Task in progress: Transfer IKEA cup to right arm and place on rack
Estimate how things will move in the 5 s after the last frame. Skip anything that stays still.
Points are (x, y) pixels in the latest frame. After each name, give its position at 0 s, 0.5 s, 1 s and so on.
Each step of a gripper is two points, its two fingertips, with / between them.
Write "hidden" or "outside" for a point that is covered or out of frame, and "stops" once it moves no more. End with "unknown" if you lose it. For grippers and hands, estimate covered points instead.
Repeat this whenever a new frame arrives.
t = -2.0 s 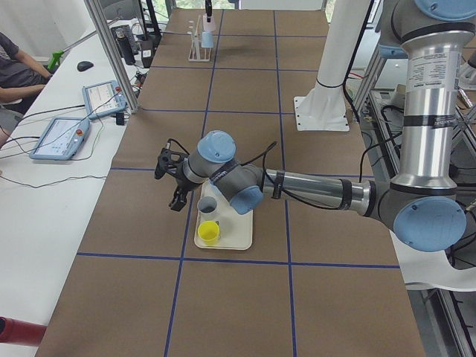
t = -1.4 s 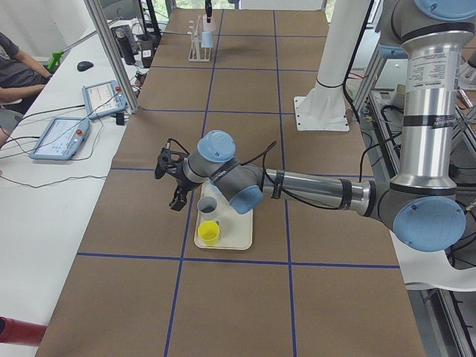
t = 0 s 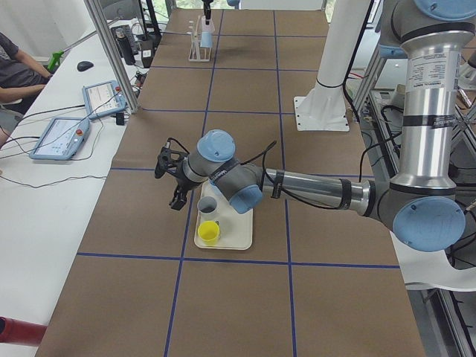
cream cup: hidden hidden hidden hidden hidden hidden (245, 184) (245, 184) (245, 184) (245, 181) (246, 173)
robot's left gripper: (172, 204)/(178, 180) (173, 206)/(179, 182) (176, 214)/(182, 190) (185, 220)/(189, 196) (213, 199)/(214, 177) (233, 191)/(232, 172) (237, 191)/(238, 177) (241, 193)/(241, 181) (244, 195)/(244, 185) (245, 193)/(245, 189) (247, 179)/(247, 179)
robot's right gripper: (208, 26)/(207, 21) (207, 26)/(205, 20) (209, 24)/(207, 18) (216, 20)/(214, 15) (222, 19)/(219, 14) stops

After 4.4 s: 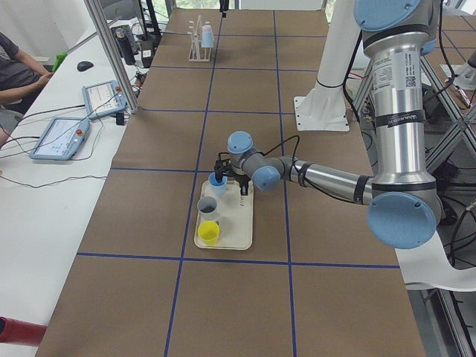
cream cup: (245, 184) (246, 175) (245, 148) (242, 107) (240, 67) (241, 51) (241, 44) (241, 39) (240, 33) (243, 30) (248, 28)
robot's left gripper: (245, 195)/(245, 187) (246, 186)/(246, 185) (244, 156)/(244, 155) (235, 104)/(235, 103) (243, 73)/(243, 72) (246, 59)/(245, 58) (244, 51)/(244, 50) (245, 46)/(244, 46) (246, 41)/(246, 41) (249, 38)/(249, 37) (256, 35)/(256, 35)
robot's right gripper: (224, 19)/(222, 14) (224, 19)/(221, 14) (221, 19)/(219, 15) (219, 25)/(218, 23) (222, 27)/(222, 30) (231, 24)/(230, 33) (241, 21)/(240, 36) (246, 16)/(246, 35) stops

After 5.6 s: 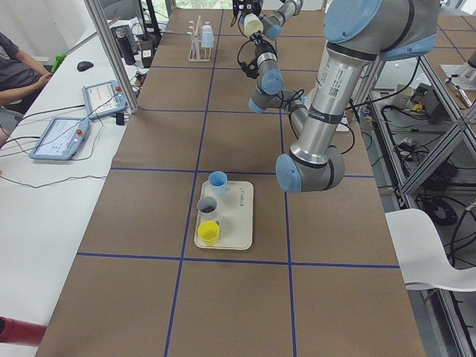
cream cup: (253, 25) (252, 26) (250, 27) (236, 25) (222, 23) (208, 22) (210, 15) (214, 8) (217, 8) (219, 7) (221, 6)
robot's left gripper: (259, 33)/(258, 33) (258, 33)/(258, 33) (258, 34)/(252, 29) (249, 44)/(237, 30) (236, 72)/(228, 55) (220, 101)/(217, 81) (209, 110)/(207, 89) (203, 112)/(201, 91) (201, 113)/(198, 92) (192, 122)/(193, 101) (182, 142)/(186, 121)
robot's right gripper: (248, 15)/(248, 34) (248, 18)/(248, 32) (249, 18)/(249, 32) (242, 18)/(242, 32) (224, 25)/(223, 35) (207, 20)/(207, 23) (209, 9)/(209, 10) (214, 6)/(213, 6) (218, 6)/(217, 5) (220, 5)/(219, 3) (221, 4)/(220, 1)

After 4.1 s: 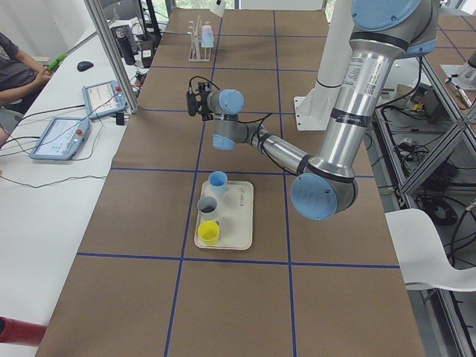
cream cup: (218, 7) (220, 6) (221, 5) (220, 8) (217, 11) (211, 10) (211, 12) (210, 15) (209, 17) stops
robot's left gripper: (200, 113)/(198, 92) (190, 126)/(191, 104) (182, 143)/(186, 123) (184, 156)/(189, 137) (186, 161)/(192, 143) stops
robot's right gripper: (218, 6)/(217, 5) (220, 5)/(219, 3) (222, 4)/(220, 1) (222, 8)/(221, 4) (217, 11)/(216, 8) (211, 11)/(210, 7) (210, 14)/(209, 9) (210, 17)/(208, 12) (208, 18)/(206, 13) stops

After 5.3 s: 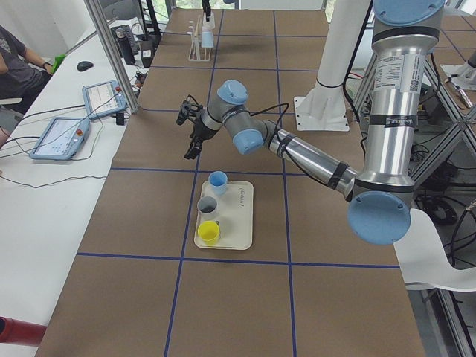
yellow cup: (209, 233) (209, 233) (209, 233) (209, 233) (209, 233) (209, 233) (209, 233) (209, 233) (209, 233) (206, 230) (200, 224)
robot's left gripper: (186, 158)/(192, 139) (186, 156)/(192, 138) (187, 160)/(193, 141) (189, 180)/(199, 164) (183, 215)/(195, 196) (185, 236)/(196, 214) (192, 248)/(199, 229) (198, 250)/(203, 233) (203, 249)/(208, 234) (208, 244)/(210, 237) (207, 233)/(207, 232)
robot's right gripper: (208, 23)/(206, 18) (206, 24)/(203, 19) (205, 22)/(202, 15) (211, 17)/(208, 11) (222, 12)/(220, 6) (227, 11)/(224, 5) stops

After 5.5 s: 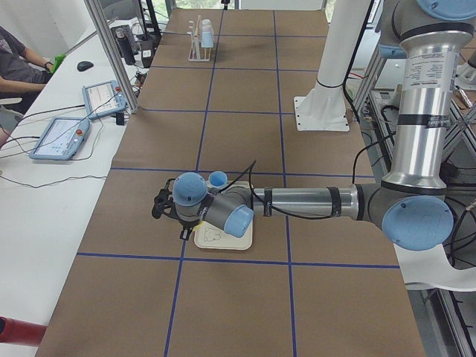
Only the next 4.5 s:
yellow cup: (194, 219) (181, 192) (184, 138) (198, 92) (219, 63) (237, 49) (250, 42) (254, 38) (258, 34) (260, 31)
robot's left gripper: (190, 227)/(190, 227) (181, 200)/(182, 200) (189, 141)/(189, 140) (204, 102)/(203, 101) (223, 70)/(223, 70) (246, 56)/(245, 55) (253, 49)/(253, 49) (257, 46)/(256, 45) (263, 41)/(263, 41) (265, 39)/(264, 39)
robot's right gripper: (226, 12)/(223, 6) (223, 13)/(221, 8) (221, 15)/(221, 13) (224, 19)/(225, 21) (229, 22)/(229, 27) (237, 23)/(236, 31) (247, 23)/(245, 35) (255, 23)/(253, 40) (254, 20)/(253, 38) (257, 20)/(256, 38)

